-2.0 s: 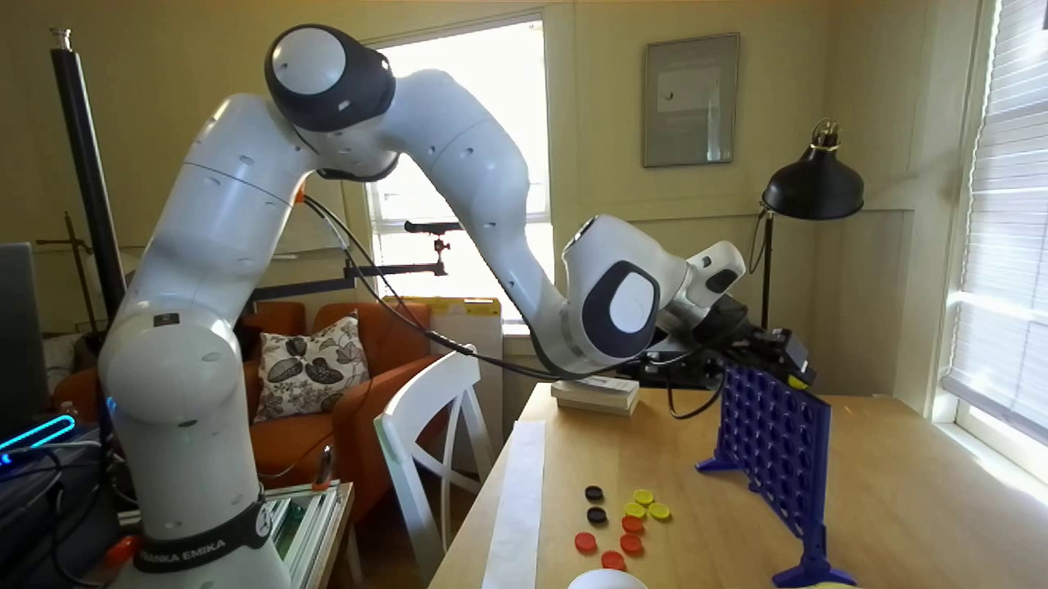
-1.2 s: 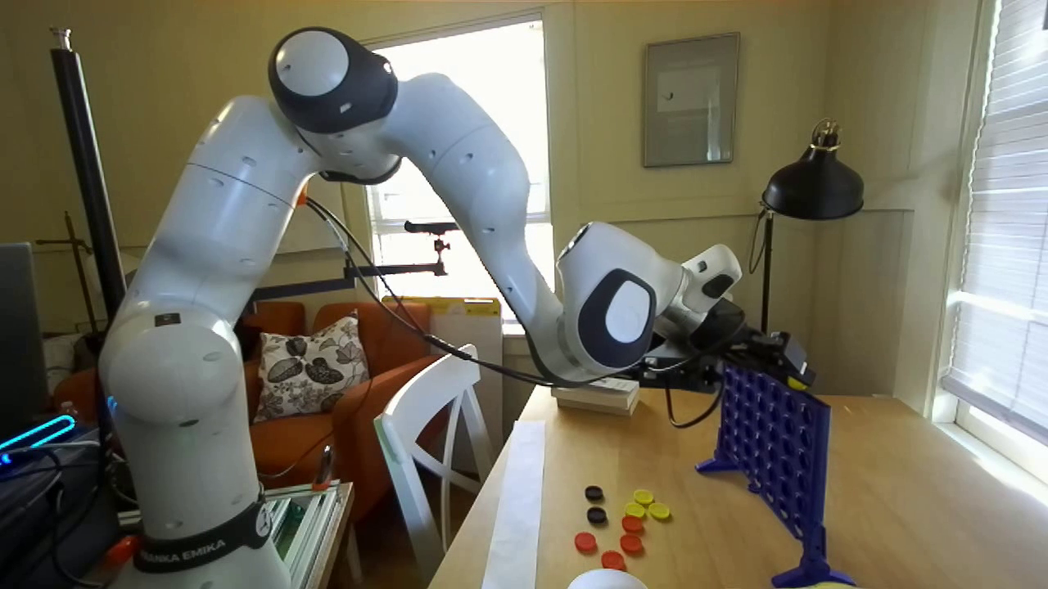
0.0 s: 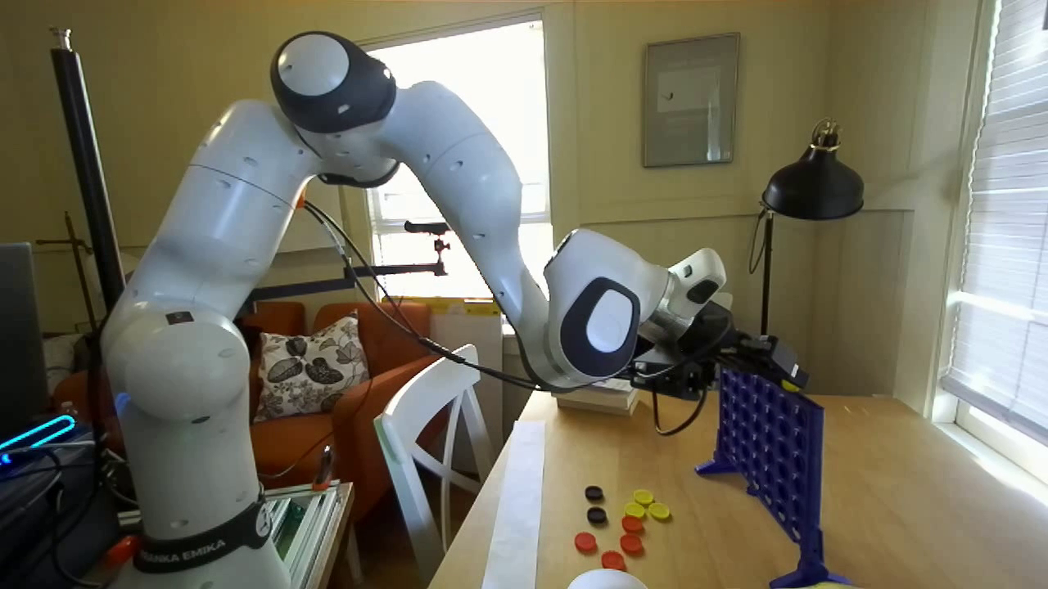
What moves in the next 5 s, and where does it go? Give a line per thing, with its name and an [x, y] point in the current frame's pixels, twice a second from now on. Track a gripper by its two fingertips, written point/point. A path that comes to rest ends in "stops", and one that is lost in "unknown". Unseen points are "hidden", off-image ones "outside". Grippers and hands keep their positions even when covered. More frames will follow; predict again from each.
yellow disc: [789, 383] [794, 386] [795, 386] [796, 386] [796, 386] [796, 386] [796, 386] [799, 391] [826, 468] [833, 515] [842, 519]
gripper: [801, 379]/[782, 378] [806, 382]/[787, 380] [813, 383]/[793, 381] [808, 383]/[789, 381] [808, 382]/[789, 381] [807, 381]/[788, 380] [807, 381]/[788, 380] [807, 380]/[788, 380] [816, 378]/[777, 377] [818, 376]/[769, 375] [835, 351]/[785, 352]

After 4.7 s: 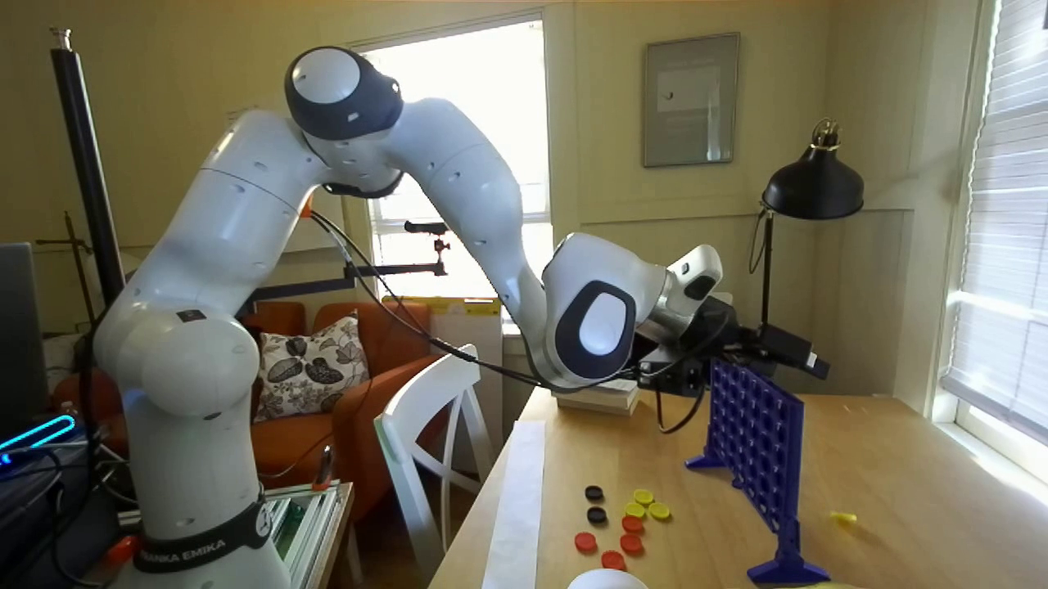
gripper: [822, 370]/[772, 370] [836, 339]/[786, 337] [779, 341]/[735, 331] [721, 348]/[684, 333] [681, 391]/[646, 368] [688, 445]/[646, 420] [693, 459]/[653, 433] [671, 482]/[641, 449] [682, 511]/[652, 477] [690, 517]/[660, 483] [688, 522]/[659, 489]

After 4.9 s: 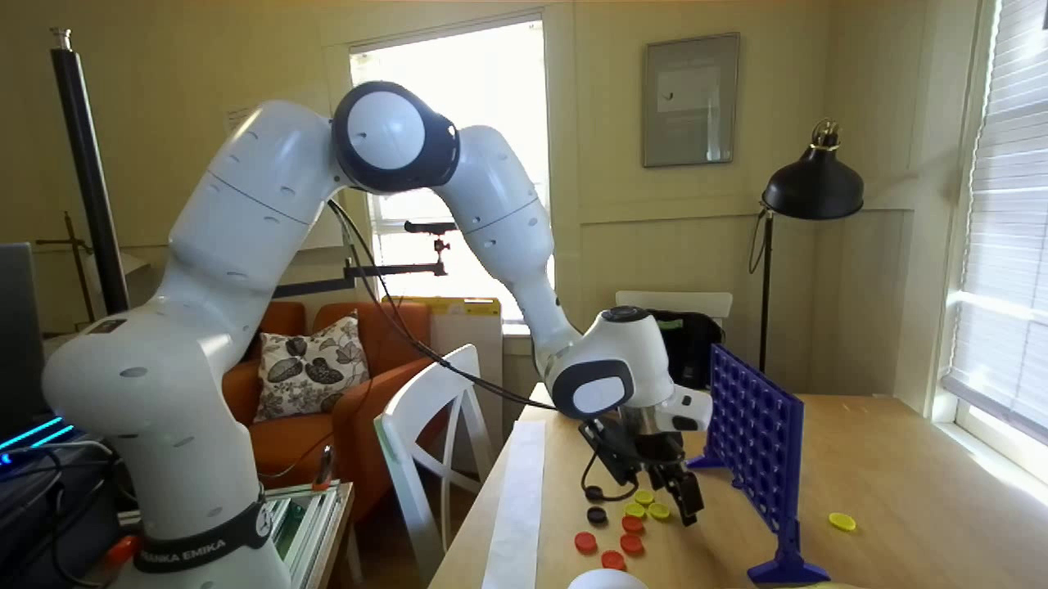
yellow disc: [660, 512] [660, 512] [660, 512] [655, 522] [653, 527] [653, 527] [653, 527] [654, 527] [659, 525] [687, 461] [702, 402]
gripper: [689, 521]/[660, 489] [684, 521]/[656, 491] [676, 517]/[665, 504] [672, 509]/[672, 508] [678, 518]/[661, 499] [669, 529]/[641, 494] [673, 541]/[645, 506] [668, 538]/[649, 516] [667, 530]/[656, 517] [699, 466]/[686, 458] [716, 399]/[702, 395]

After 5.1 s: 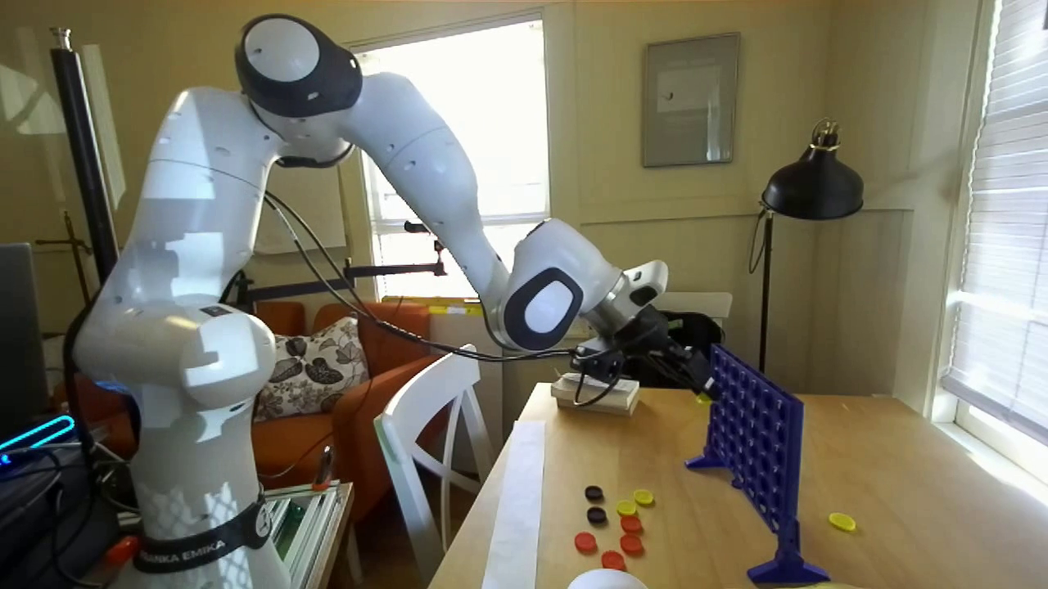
yellow disc: [704, 394] [700, 368] [714, 363] [730, 360] [748, 365] [754, 363] [764, 372] [775, 375] [785, 378] stops
gripper: [717, 394]/[703, 390] [711, 363]/[699, 361] [718, 355]/[706, 353] [743, 350]/[731, 348] [759, 355]/[746, 352] [766, 352]/[752, 349] [776, 362]/[762, 358] [781, 362]/[766, 359] [799, 370]/[782, 366] stops

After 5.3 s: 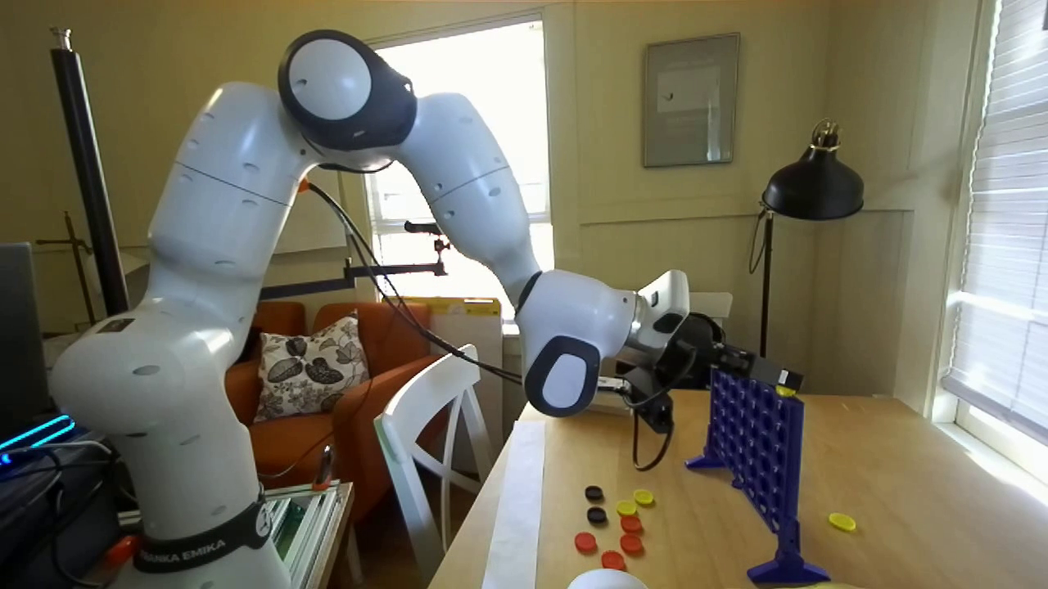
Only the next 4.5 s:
yellow disc: [786, 388] [790, 388] [791, 390] [791, 391] [791, 392] [790, 395] [777, 476] [773, 515] stops
gripper: [797, 380]/[780, 375] [800, 378]/[783, 373] [801, 382]/[784, 377] [802, 382]/[785, 377] [801, 385]/[784, 380] [801, 385]/[784, 380] [805, 387]/[768, 377] [802, 357]/[761, 349] [799, 335]/[757, 324] [746, 352]/[710, 332]

